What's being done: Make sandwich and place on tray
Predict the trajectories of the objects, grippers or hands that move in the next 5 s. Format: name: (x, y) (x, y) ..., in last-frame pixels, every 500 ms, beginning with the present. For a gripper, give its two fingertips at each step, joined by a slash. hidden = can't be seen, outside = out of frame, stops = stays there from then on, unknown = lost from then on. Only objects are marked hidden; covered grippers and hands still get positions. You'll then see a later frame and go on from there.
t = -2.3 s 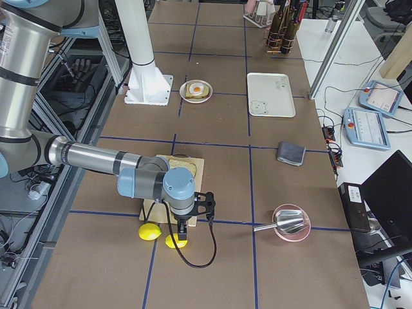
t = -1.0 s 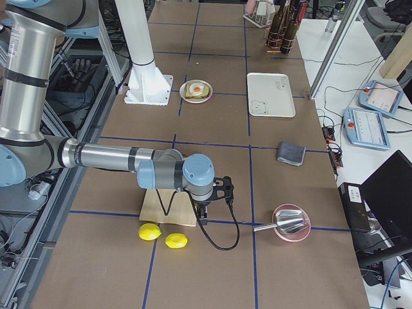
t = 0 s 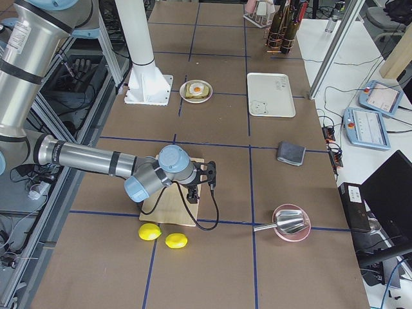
plain bread slice: (182, 168) (182, 168) (182, 168) (182, 168) (182, 168) (182, 168) (182, 168) (182, 145) (188, 123) (193, 101) (198, 83)
robot's right gripper: (198, 177)/(197, 198) (194, 175)/(192, 192) (190, 172)/(190, 186) (185, 173)/(185, 184) (183, 174)/(183, 183) (183, 177)/(182, 182) (181, 177)/(181, 177) (184, 153)/(184, 154) (199, 117)/(199, 117) (205, 89)/(205, 90) (200, 85)/(200, 86)

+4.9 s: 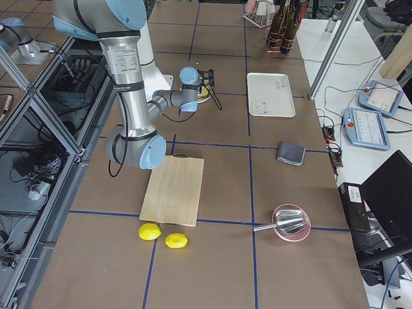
robot's left gripper: outside outside outside outside outside outside outside (232, 18)/(224, 18) (221, 45)/(218, 47) (209, 68)/(209, 70) (203, 78)/(202, 80)
robot's right gripper: (200, 85)/(200, 85) (200, 87)/(200, 88) (201, 87)/(202, 93) (213, 91)/(213, 105) (231, 111)/(232, 125) (227, 141)/(232, 156) (205, 182)/(210, 202) (186, 200)/(187, 223) (184, 204)/(184, 227) (183, 207)/(183, 230) (183, 208)/(182, 231)

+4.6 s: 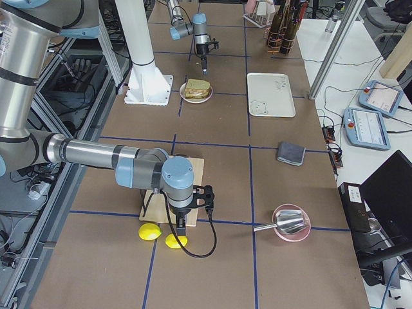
plain bread slice: (198, 86) (198, 86) (198, 85) (203, 83) (207, 81) (219, 77) (241, 74) (258, 79) (273, 84) stops
round white plate: (196, 91) (196, 91) (196, 91) (201, 89) (205, 87) (216, 84) (238, 81) (254, 86) (270, 91) stops
bread slice with fried egg: (196, 91) (196, 91) (197, 91) (202, 89) (206, 87) (218, 83) (239, 81) (256, 86) (271, 90) stops
robot's left gripper: (207, 73)/(206, 74) (201, 79)/(201, 81) (199, 82)/(199, 83) (198, 83)/(198, 84) (200, 82)/(199, 82) (215, 75)/(215, 75) (243, 70)/(243, 70) (264, 76)/(264, 76) (267, 81)/(268, 82) (271, 76)/(272, 78) (268, 52)/(268, 57)

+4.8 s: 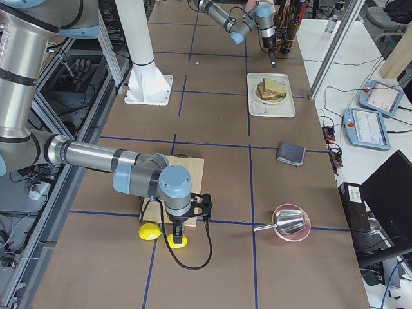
robot's left gripper: (274, 64)/(274, 68) (256, 37)/(254, 43) (247, 8)/(242, 15) outside outside outside stops

